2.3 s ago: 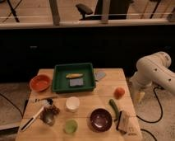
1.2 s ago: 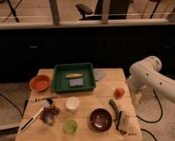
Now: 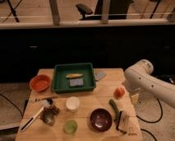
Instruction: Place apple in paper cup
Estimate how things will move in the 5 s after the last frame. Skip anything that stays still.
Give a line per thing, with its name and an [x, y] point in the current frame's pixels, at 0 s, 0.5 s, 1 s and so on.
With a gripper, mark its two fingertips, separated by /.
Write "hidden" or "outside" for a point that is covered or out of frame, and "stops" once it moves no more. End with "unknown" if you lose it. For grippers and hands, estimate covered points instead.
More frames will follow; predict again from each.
robot's right gripper: [134, 103]/[124, 86] [133, 103]/[122, 86] [132, 103]/[120, 87] [130, 102]/[118, 87] [129, 102]/[117, 87] [128, 101]/[116, 87] [128, 101]/[115, 87] [129, 100]/[116, 87] [129, 100]/[117, 87] stops

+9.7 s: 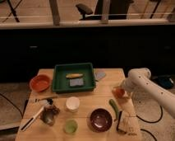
red apple: [119, 93] [120, 93] [121, 94] [122, 95] [123, 94] [123, 92] [121, 91] [118, 90] [113, 89] [109, 88] [104, 87]
robot's right gripper: [128, 98]/[115, 89] [128, 98]/[115, 89] [129, 98]/[115, 89] [127, 97]/[118, 91] [125, 96]/[122, 93] [124, 92]/[123, 92] [121, 91]/[120, 90] [119, 90]/[118, 89] [115, 88]/[114, 87] [110, 87]/[109, 86] [105, 86]/[104, 86]

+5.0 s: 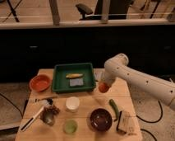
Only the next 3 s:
red apple: [104, 87] [99, 86] [93, 86] [88, 87] [85, 88] [81, 89] [78, 90]
robot's right gripper: [105, 86]/[104, 86] [100, 85]/[99, 85] [94, 84]/[93, 84] [89, 85]/[88, 85] [83, 86]/[82, 86] [80, 87]/[79, 87] [78, 89]/[77, 89]

